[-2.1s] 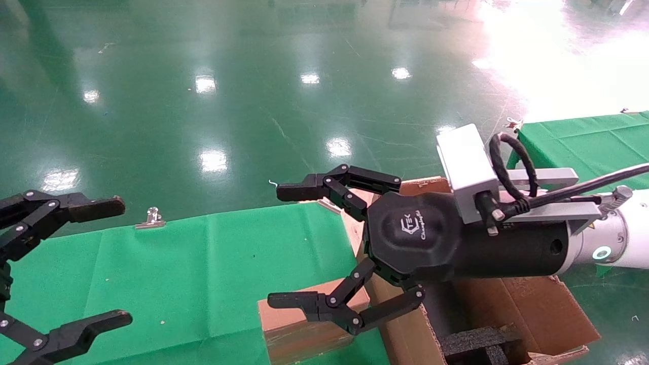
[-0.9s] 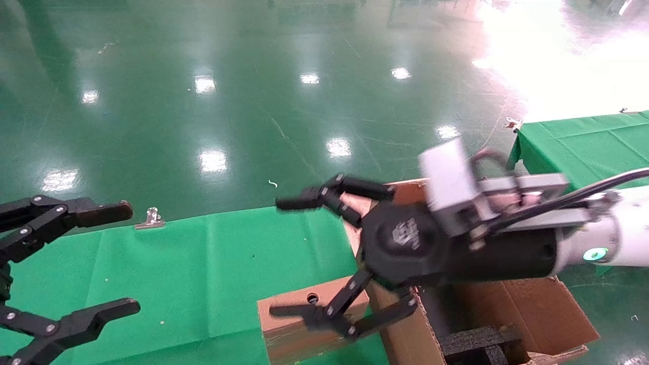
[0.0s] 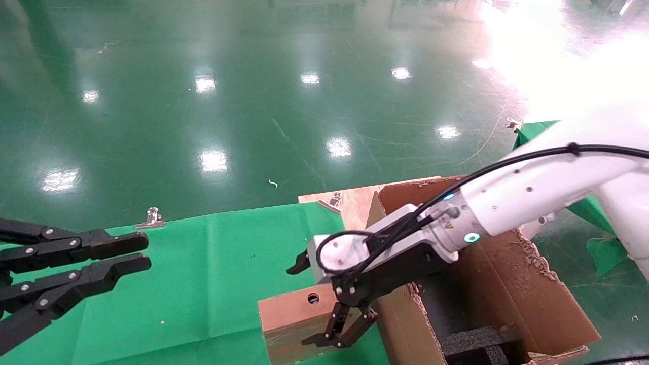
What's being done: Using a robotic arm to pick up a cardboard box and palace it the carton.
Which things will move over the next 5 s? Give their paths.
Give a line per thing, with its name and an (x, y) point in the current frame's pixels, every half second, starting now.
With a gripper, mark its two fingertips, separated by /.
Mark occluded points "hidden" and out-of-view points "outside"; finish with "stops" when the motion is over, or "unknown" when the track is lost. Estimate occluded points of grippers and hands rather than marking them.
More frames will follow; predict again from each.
small brown cardboard box: (313, 321) (313, 321) (313, 321) (313, 321) (314, 325) (316, 269) (321, 182) (360, 169) (437, 193) (515, 216) (519, 226)
robot's left gripper: (76, 278)/(74, 256) (77, 269)/(76, 264) (77, 273)/(76, 261) (73, 292)/(69, 245) (60, 317)/(55, 231) (52, 327)/(47, 226) stops
robot's right gripper: (307, 338)/(293, 284) (323, 336)/(304, 289) (326, 335)/(306, 290) (324, 334)/(306, 294) (318, 327)/(307, 302) (314, 264)/(308, 249) (323, 175)/(316, 159) (370, 155)/(365, 139) (468, 176)/(466, 160) (506, 208)/(510, 195) (519, 222)/(527, 213)

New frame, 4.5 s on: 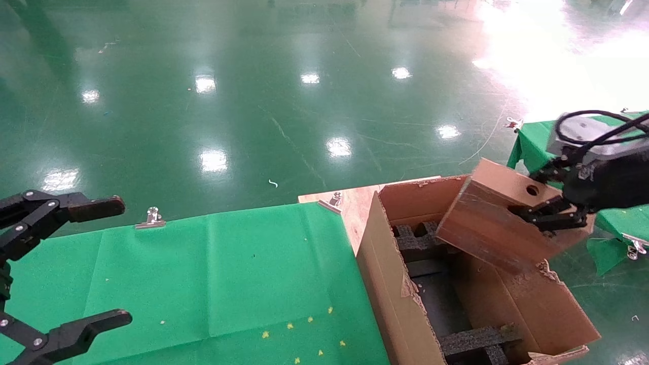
small brown cardboard box: (515, 216) (519, 226) (523, 236) (526, 247) (530, 257) (530, 263) (526, 261) (521, 259) (515, 260) (506, 267) (496, 277)
robot's right gripper: (506, 208)/(510, 195) (519, 222)/(527, 213) (516, 222)/(525, 213) (524, 231)/(535, 225) (533, 240)/(545, 236) (524, 249)/(536, 246) (517, 244)/(528, 241) (517, 227)/(526, 224) (513, 240)/(521, 237) (502, 250)/(510, 247) (493, 265)/(501, 262)

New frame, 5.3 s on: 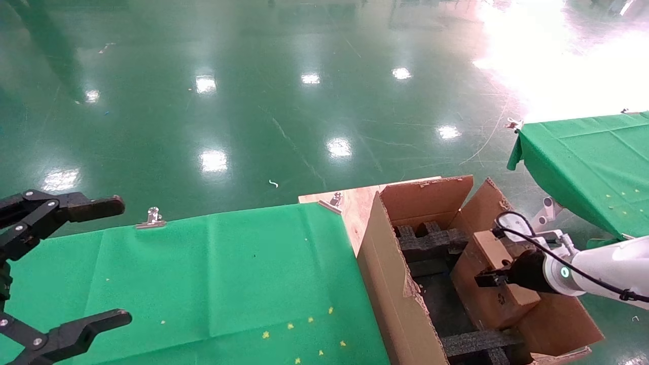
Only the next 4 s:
small brown cardboard box: (494, 281) (492, 286) (490, 285) (483, 289) (473, 292) stops
robot's right gripper: (491, 274)/(499, 271) (489, 281)/(496, 278) (486, 280)/(496, 276) (482, 269)/(501, 260) (456, 208)/(486, 195) (400, 161)/(432, 145) (383, 167)/(413, 150) (347, 195)/(373, 172) (307, 226)/(328, 193)

